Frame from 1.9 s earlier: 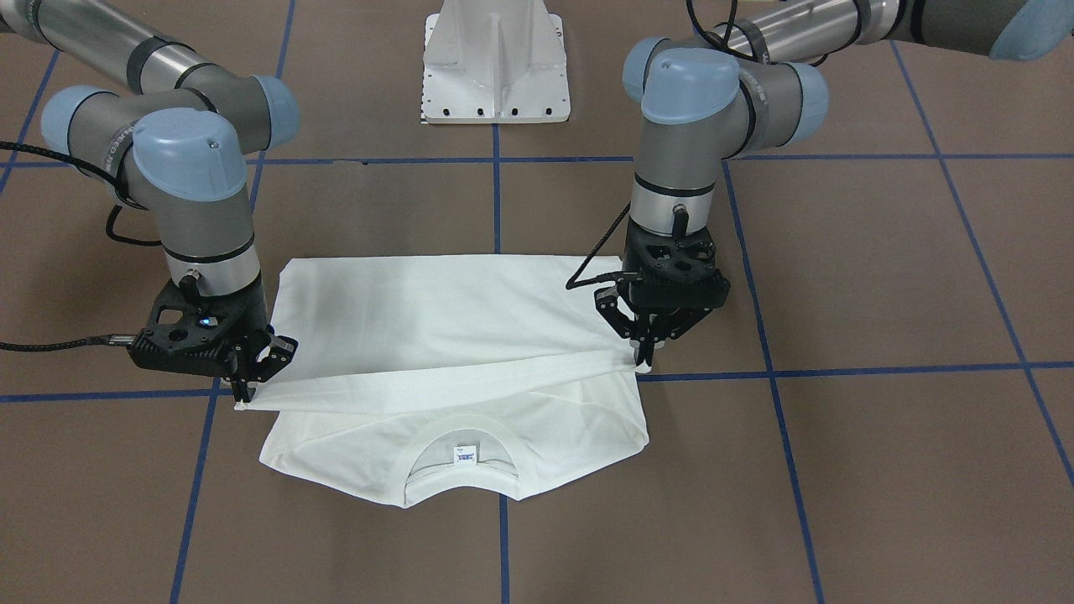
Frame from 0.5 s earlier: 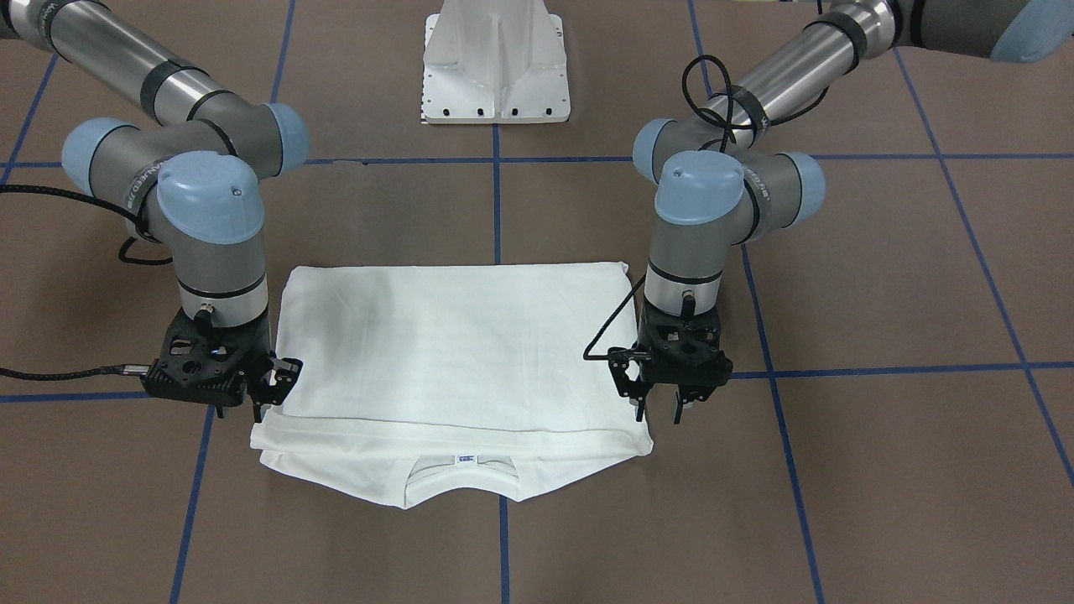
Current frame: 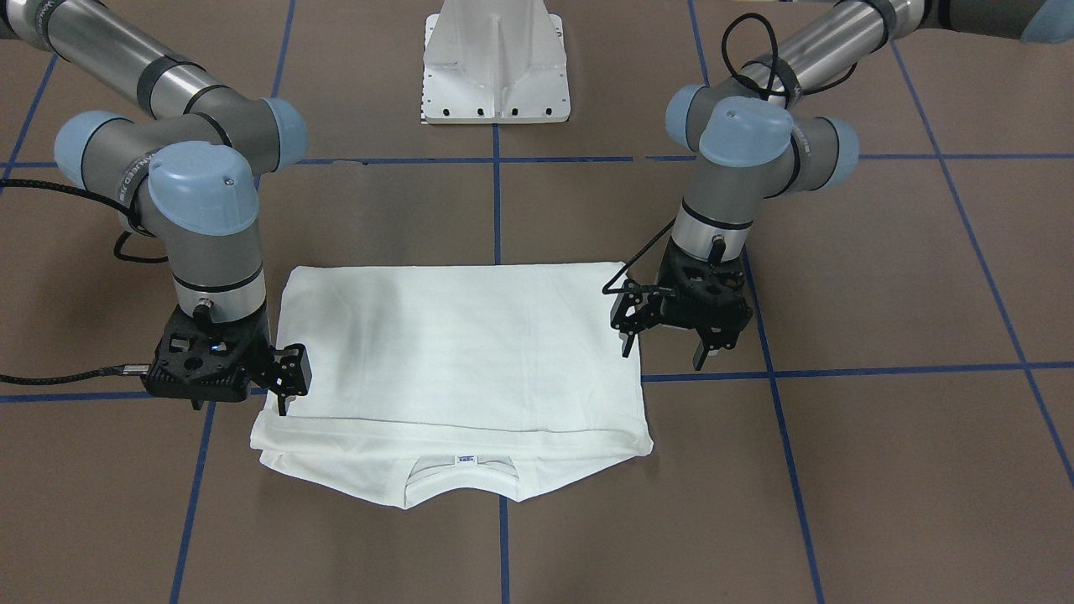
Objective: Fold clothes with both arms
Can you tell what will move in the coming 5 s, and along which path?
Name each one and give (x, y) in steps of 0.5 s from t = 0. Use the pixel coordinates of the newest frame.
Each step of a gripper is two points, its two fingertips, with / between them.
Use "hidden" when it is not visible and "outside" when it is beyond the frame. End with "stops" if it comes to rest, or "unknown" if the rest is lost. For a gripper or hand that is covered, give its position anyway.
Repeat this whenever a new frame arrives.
white T-shirt: (456, 376) (456, 376) (456, 376) (481, 380) (525, 387) (566, 402) (601, 430) stops
robot's left gripper: (693, 366)/(628, 353) (651, 288)/(595, 279) (637, 274)/(588, 268) (611, 274)/(604, 273) (659, 308)/(656, 308) (778, 423)/(775, 422) (794, 509)/(791, 509) (809, 526)/(772, 522) (828, 507)/(756, 496) stops
robot's right gripper: (282, 410)/(204, 405) (281, 407)/(203, 402) (280, 407)/(203, 401) (281, 406)/(204, 401) (287, 403)/(210, 398) (299, 396)/(224, 392) (328, 385)/(255, 381) (412, 356)/(347, 351) (467, 326)/(414, 313) (471, 322)/(425, 307) (464, 326)/(433, 316)

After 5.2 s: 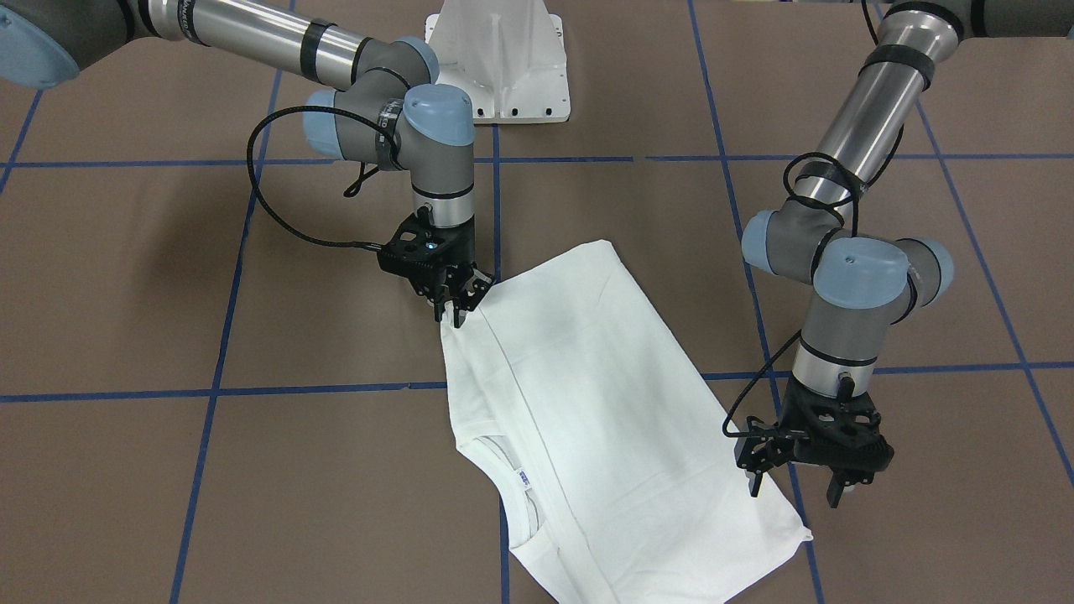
white T-shirt: (604, 431) (584, 421) (561, 407) (520, 346) stops
robot's left gripper: (828, 503)/(756, 492) (827, 502)/(755, 491) (824, 498)/(752, 488) (824, 496)/(752, 485) (821, 495)/(750, 484) (823, 490)/(751, 478) (816, 481)/(746, 468) stops
robot's right gripper: (463, 326)/(436, 318) (447, 320)/(444, 319) (403, 265)/(400, 264) (426, 193)/(424, 192) (441, 194)/(408, 190) (451, 251)/(391, 242) (476, 300)/(417, 288) (469, 305)/(412, 294) (458, 305)/(402, 295) stops

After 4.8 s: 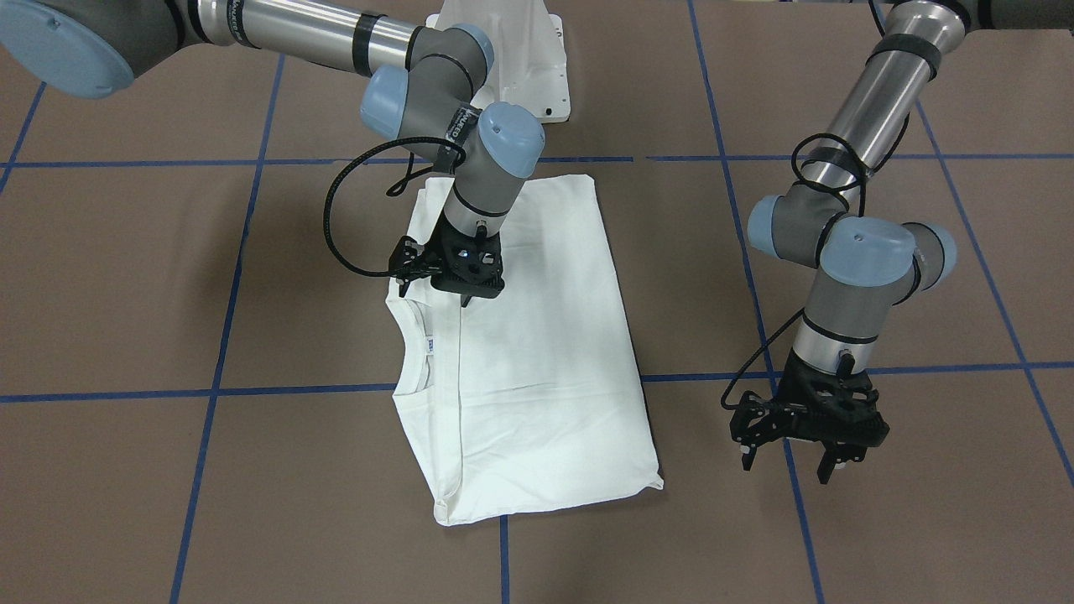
robot's left gripper: (819, 479)/(749, 466) (819, 479)/(749, 466) (819, 479)/(749, 466) (819, 479)/(749, 466) (818, 479)/(749, 466) (819, 478)/(749, 465) (807, 470)/(738, 455) (766, 382)/(705, 367) (684, 244)/(632, 231) (616, 189)/(568, 185) (591, 180)/(547, 180)
robot's right gripper: (459, 303)/(403, 294) (461, 305)/(405, 296) (458, 307)/(402, 298) (441, 302)/(385, 294) (391, 294)/(333, 286) (337, 297)/(276, 290) (357, 275)/(293, 275) (334, 237)/(272, 245) (283, 214)/(230, 220) (309, 196)/(257, 197) (328, 196)/(276, 196)

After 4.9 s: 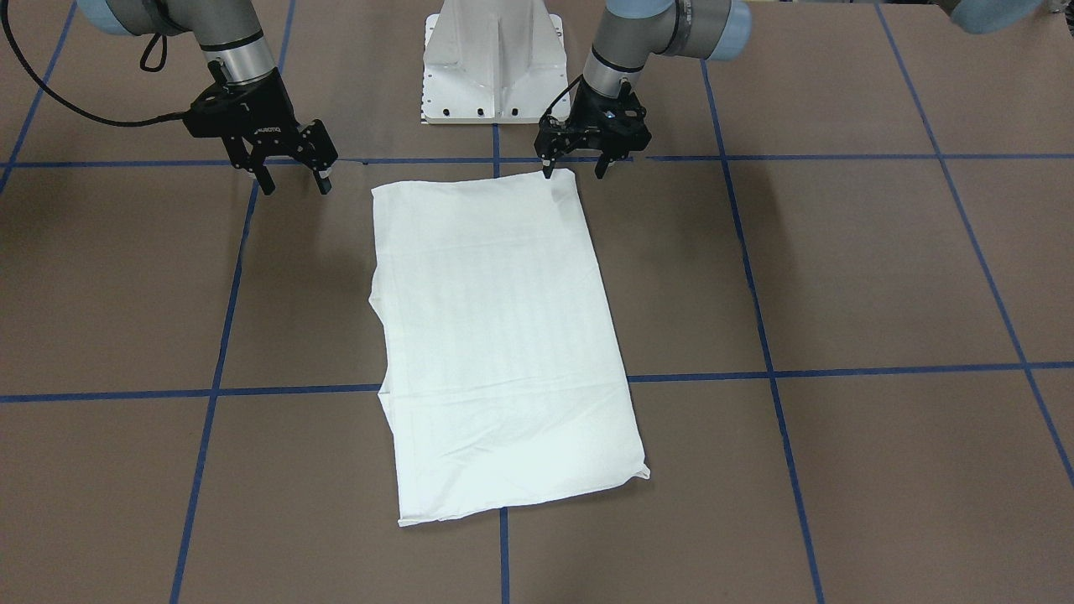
white T-shirt: (498, 339) (498, 339) (498, 339) (498, 339) (498, 339) (498, 339) (498, 339) (498, 339) (498, 339) (498, 339) (493, 308)
robot's left gripper: (593, 179)/(547, 178) (591, 184)/(547, 184) (585, 188)/(542, 188) (577, 192)/(542, 192) (567, 193)/(549, 193) (560, 194)/(558, 194) (559, 193)/(557, 193) stops
robot's right gripper: (327, 195)/(275, 195) (329, 199)/(276, 199) (329, 200)/(277, 199) (329, 200)/(277, 199) (332, 197)/(280, 197) (361, 191)/(316, 186) (423, 199)/(385, 184) (426, 204)/(390, 186) (428, 204)/(396, 189) (424, 205)/(414, 200) (424, 204)/(422, 203)

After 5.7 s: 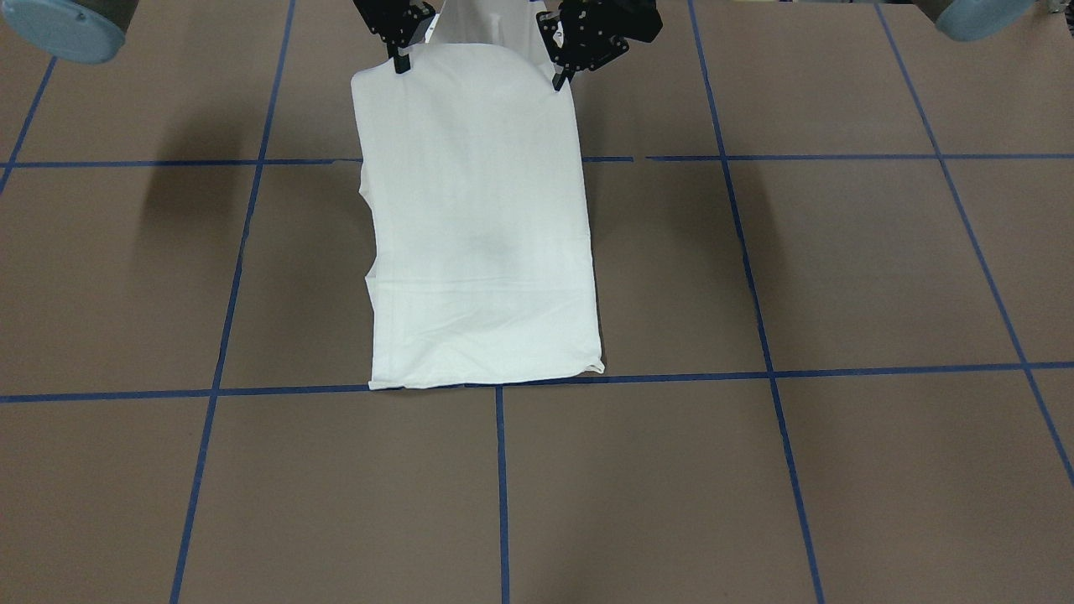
white T-shirt: (477, 220) (479, 244) (481, 268) (483, 292) (484, 298) (484, 304) stops
robot's left gripper: (559, 92)/(557, 92) (566, 129)/(564, 129) (581, 210)/(579, 210) (583, 293)/(582, 293) (591, 330)/(586, 331) (617, 325)/(566, 324) (630, 308)/(569, 305) (623, 311)/(565, 309) (649, 330)/(588, 317) (684, 333)/(620, 314) (686, 333)/(623, 314)
robot's right gripper: (403, 75)/(400, 74) (420, 114)/(418, 113) (419, 181)/(416, 180) (404, 251)/(401, 249) (419, 319)/(414, 317) (434, 331)/(406, 319) (449, 317)/(393, 299) (445, 312)/(389, 295) (453, 318)/(394, 303) (445, 338)/(401, 321) (434, 338)/(404, 324)

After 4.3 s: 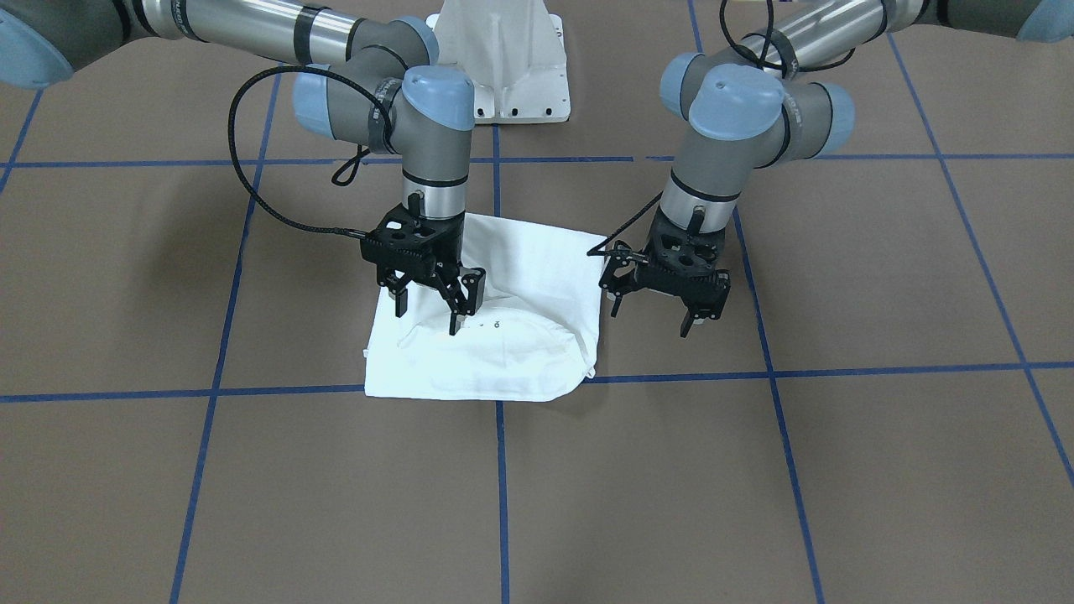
white T-shirt: (485, 310) (485, 310) (484, 311) (471, 318) (465, 322) (465, 322) (464, 322) (452, 336) (445, 345) (438, 353) (433, 359)
robot's left gripper: (680, 333)/(616, 314) (686, 333)/(622, 314) (687, 333)/(623, 315) (691, 332)/(628, 314) (695, 331)/(632, 314) (696, 332)/(633, 314) (696, 331)/(633, 314) (696, 331)/(633, 314) (695, 330)/(632, 312) (703, 320)/(639, 301) (816, 283)/(749, 262)
robot's right gripper: (453, 332)/(401, 315) (434, 339)/(402, 324) (417, 338)/(413, 336) (388, 370)/(382, 367) (453, 372)/(406, 354) (498, 323)/(439, 310) (490, 311)/(433, 302) (448, 360)/(388, 350) (412, 411)/(348, 400) (401, 417)/(330, 412) (220, 386)/(139, 392)

